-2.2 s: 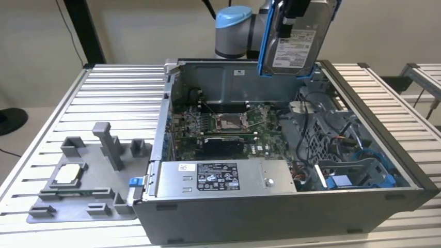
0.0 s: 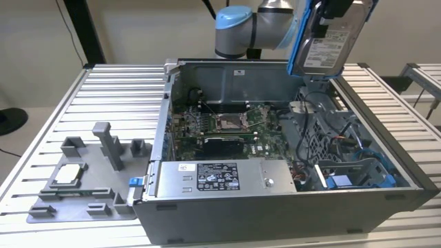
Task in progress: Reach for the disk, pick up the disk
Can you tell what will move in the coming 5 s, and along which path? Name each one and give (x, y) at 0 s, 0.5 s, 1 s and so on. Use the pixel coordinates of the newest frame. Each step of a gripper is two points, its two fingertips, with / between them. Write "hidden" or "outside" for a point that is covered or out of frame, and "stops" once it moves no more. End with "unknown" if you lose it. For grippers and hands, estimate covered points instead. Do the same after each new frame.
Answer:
hard disk in blue caddy: (331, 33) (336, 32) (340, 32) (341, 32) (342, 32) (342, 33) (343, 34) (345, 36) (346, 38) (349, 40) (352, 42)
gripper: (320, 34)/(320, 34) (325, 34)/(325, 34) (329, 34)/(329, 34) (330, 34)/(330, 34) (330, 34)/(330, 34) (330, 34)/(330, 34) (331, 35)/(331, 35) (333, 37)/(333, 37) (335, 38)/(335, 38) (337, 40)/(337, 40) (339, 42)/(339, 42)

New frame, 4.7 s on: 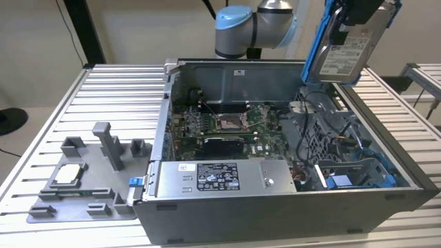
hard disk in blue caddy: (350, 41) (353, 42) (355, 44) (358, 46) (361, 48) (365, 52) (368, 55) (371, 58) (375, 61) (378, 64) (382, 68)
gripper: (337, 41)/(337, 41) (340, 43)/(340, 43) (342, 45)/(342, 45) (345, 48)/(345, 48) (347, 50)/(347, 50) (351, 53)/(351, 53) (354, 57)/(354, 57) (357, 60)/(357, 60) (360, 63)/(360, 63) (364, 67)/(364, 67) (367, 70)/(367, 70)

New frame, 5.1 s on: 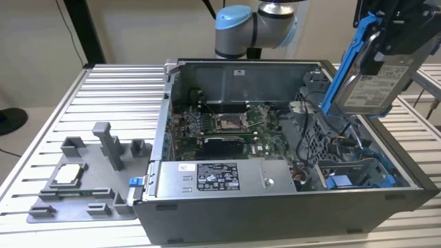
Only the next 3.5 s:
hard disk in blue caddy: (382, 68) (388, 73) (393, 77) (400, 82) (406, 88) (412, 94) (415, 97) (415, 98)
gripper: (368, 71)/(368, 71) (372, 75)/(372, 75) (378, 81)/(378, 81) (384, 87)/(384, 87) (390, 93)/(390, 93) (397, 100)/(397, 100) (398, 103)/(398, 103) (397, 104)/(397, 104)

